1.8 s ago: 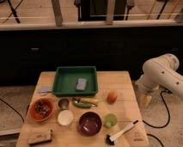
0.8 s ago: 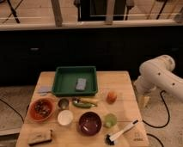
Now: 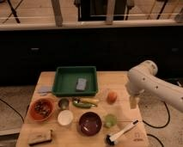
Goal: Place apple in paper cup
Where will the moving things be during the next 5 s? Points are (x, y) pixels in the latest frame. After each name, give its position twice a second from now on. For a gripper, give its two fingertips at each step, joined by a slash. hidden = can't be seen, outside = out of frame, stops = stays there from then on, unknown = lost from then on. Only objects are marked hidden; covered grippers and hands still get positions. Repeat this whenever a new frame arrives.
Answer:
robot's right gripper: (132, 108)/(126, 89) (130, 108)/(124, 89) (129, 108)/(123, 90) (128, 108)/(121, 90) (127, 108)/(120, 90) (126, 108)/(119, 90) (125, 108)/(118, 90) (124, 107)/(117, 90) (122, 106)/(116, 89) (121, 105)/(115, 88) (121, 104)/(114, 88)

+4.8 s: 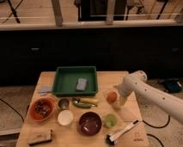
robot's right gripper: (121, 105)/(114, 88) (120, 104)/(113, 88) (120, 104)/(113, 88) (120, 104)/(112, 88) (120, 104)/(111, 89) (120, 104)/(111, 89) (120, 104)/(110, 90) (119, 104)/(110, 91) (116, 101)/(112, 94) (115, 98)/(114, 97) (115, 97)/(114, 96)

